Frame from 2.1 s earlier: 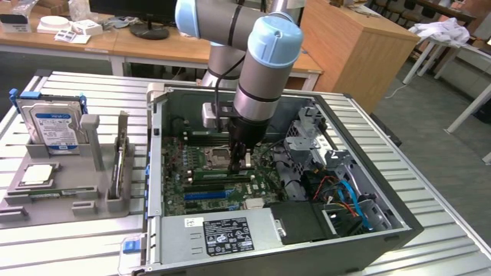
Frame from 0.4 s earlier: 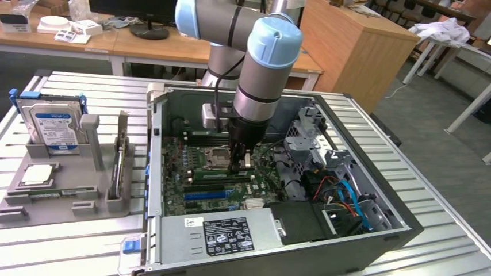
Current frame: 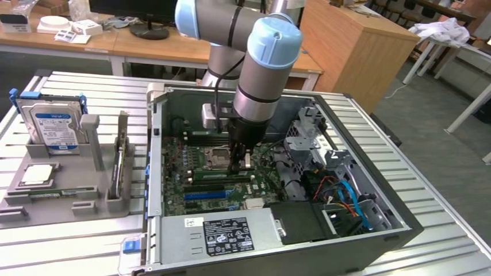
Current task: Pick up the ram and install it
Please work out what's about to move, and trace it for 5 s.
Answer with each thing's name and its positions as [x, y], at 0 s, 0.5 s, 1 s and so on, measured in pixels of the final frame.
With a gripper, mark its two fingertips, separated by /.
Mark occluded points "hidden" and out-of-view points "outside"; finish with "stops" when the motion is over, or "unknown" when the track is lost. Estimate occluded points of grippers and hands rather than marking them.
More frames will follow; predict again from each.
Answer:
gripper: [232, 173]/[232, 174] [232, 173]/[232, 174] [232, 174]/[232, 174] [232, 174]/[232, 175] [232, 174]/[232, 175] [231, 173]/[232, 176] [231, 173]/[232, 176] [232, 171]/[233, 174] [233, 167]/[234, 170] [234, 163]/[235, 166] [236, 158]/[236, 161]

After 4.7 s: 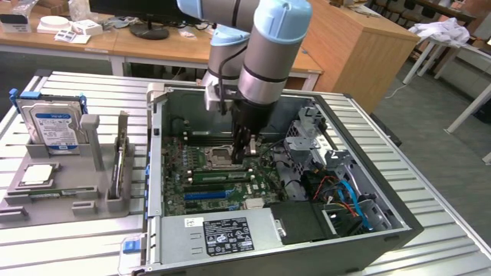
gripper: [235, 161]/[236, 164] [236, 157]/[237, 160] [237, 154]/[238, 157] [238, 149]/[239, 153] [240, 145]/[241, 148] [242, 140]/[242, 144] [243, 137]/[244, 140] [244, 133]/[245, 136] stops

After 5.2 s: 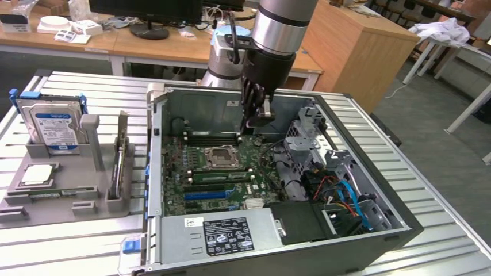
gripper: [245, 131]/[246, 134] [245, 132]/[245, 132] [245, 132]/[245, 132] [245, 132]/[245, 132] [248, 132]/[248, 132] [252, 132]/[252, 132] [255, 132]/[255, 132] [257, 132]/[258, 132] [260, 132]/[260, 133] stops

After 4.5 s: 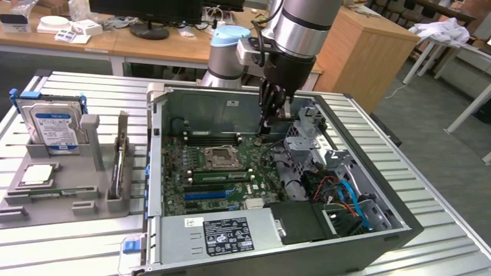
gripper: [262, 132]/[262, 133] [263, 132]/[263, 133] [263, 133]/[263, 133] [262, 134]/[262, 134] [262, 135]/[262, 135] [261, 137]/[261, 137] [261, 139]/[261, 139] [260, 141]/[260, 141] [260, 142]/[260, 143] stops

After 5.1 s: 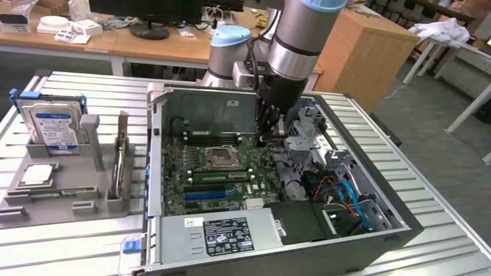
gripper: [258, 146]/[258, 146] [258, 148]/[258, 148] [257, 150]/[257, 150] [256, 151]/[257, 152] [256, 153]/[256, 153] [255, 155]/[255, 155] [255, 156]/[255, 156] stops

